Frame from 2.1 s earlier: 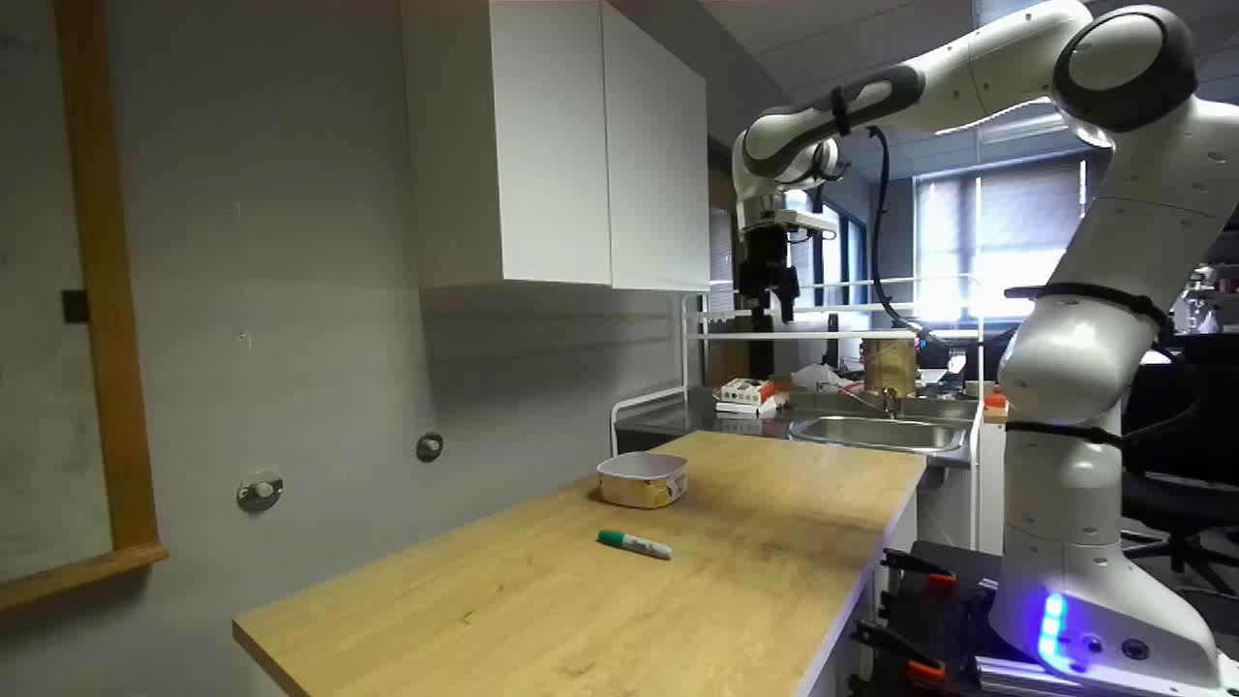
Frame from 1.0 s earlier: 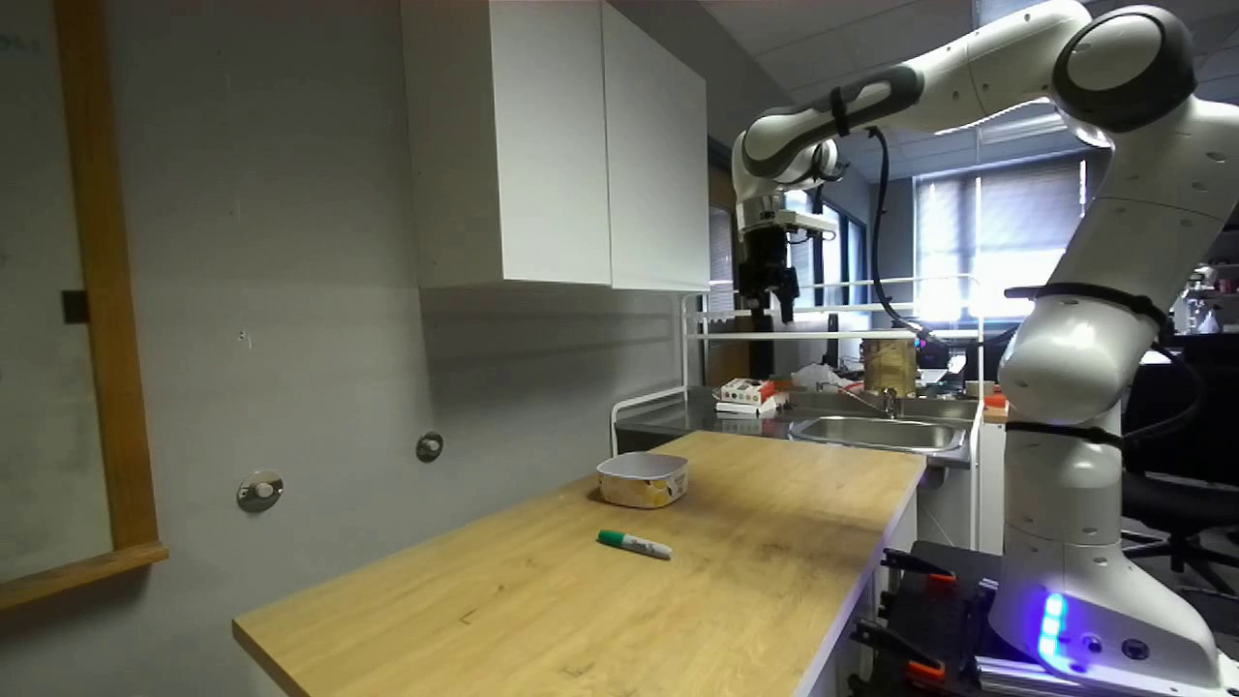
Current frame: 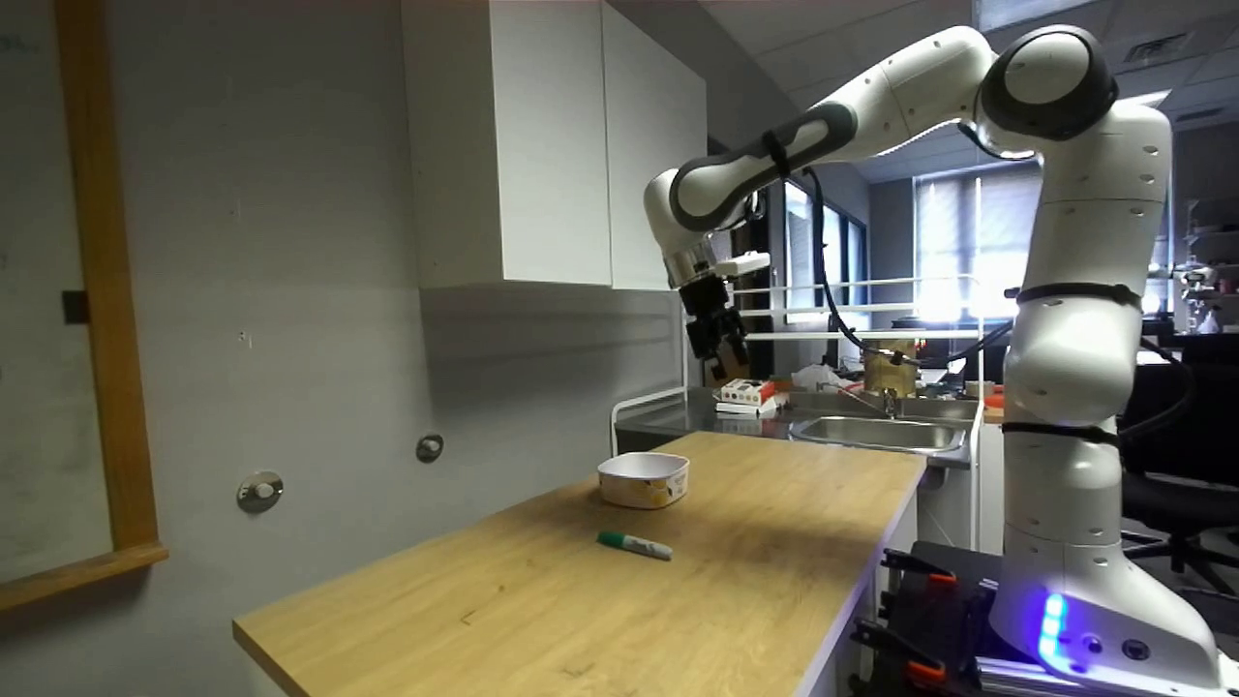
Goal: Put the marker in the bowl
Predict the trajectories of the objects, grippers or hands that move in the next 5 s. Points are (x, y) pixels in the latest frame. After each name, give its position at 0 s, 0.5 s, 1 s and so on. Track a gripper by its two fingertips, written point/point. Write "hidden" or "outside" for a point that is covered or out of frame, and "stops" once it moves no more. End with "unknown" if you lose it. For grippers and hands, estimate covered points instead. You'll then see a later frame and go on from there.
gripper: (743, 363)/(721, 378) (722, 386)/(709, 409) (717, 389)/(704, 412) (700, 420)/(688, 442) (666, 463)/(655, 483) (638, 470)/(626, 486) (643, 485)/(630, 501) (642, 488)/(631, 504) (646, 508)/(637, 527) (640, 522)/(632, 542) (636, 525)/(627, 545)

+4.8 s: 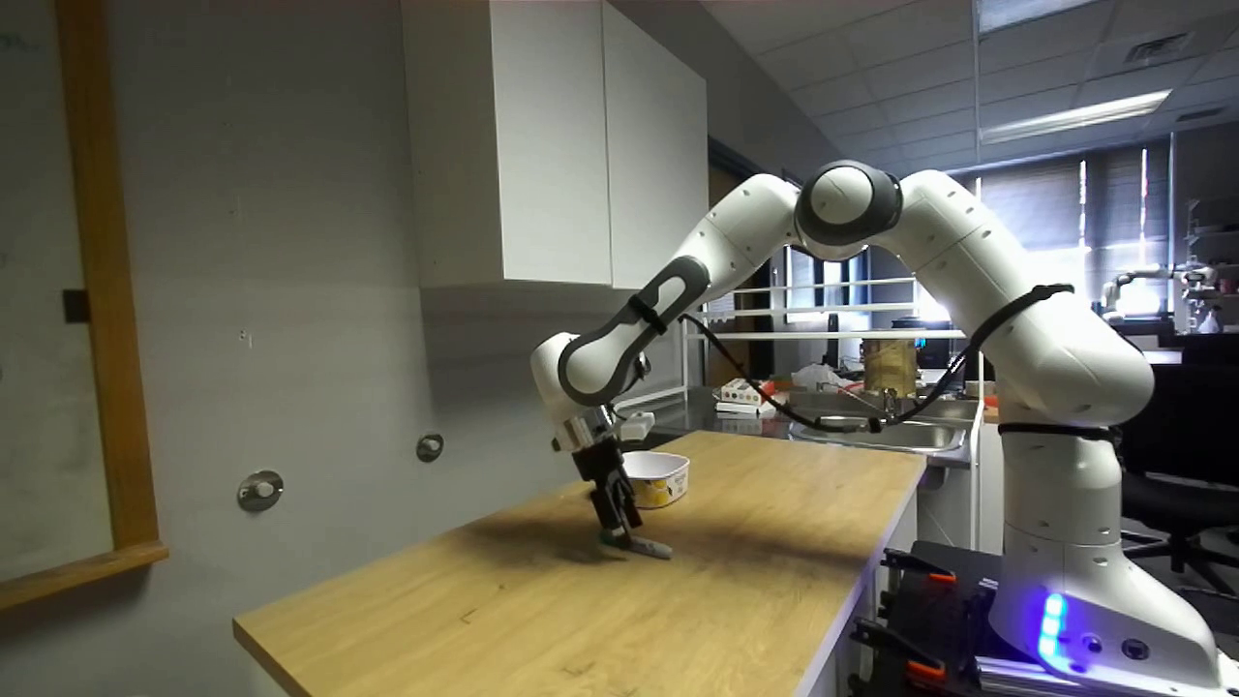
green-capped marker: (635, 544) (635, 544) (639, 542) (638, 527) (637, 511) (643, 465) (646, 423) (639, 405) (639, 421) (647, 446) hidden
gripper: (636, 524)/(627, 544) (637, 528)/(628, 549) (635, 533)/(629, 545) (632, 535)/(630, 539) (632, 522)/(630, 526) (639, 464)/(638, 467) (643, 422)/(641, 426) (636, 402)/(634, 406) (635, 418)/(634, 422) (646, 447)/(645, 451) (650, 452)/(648, 460)

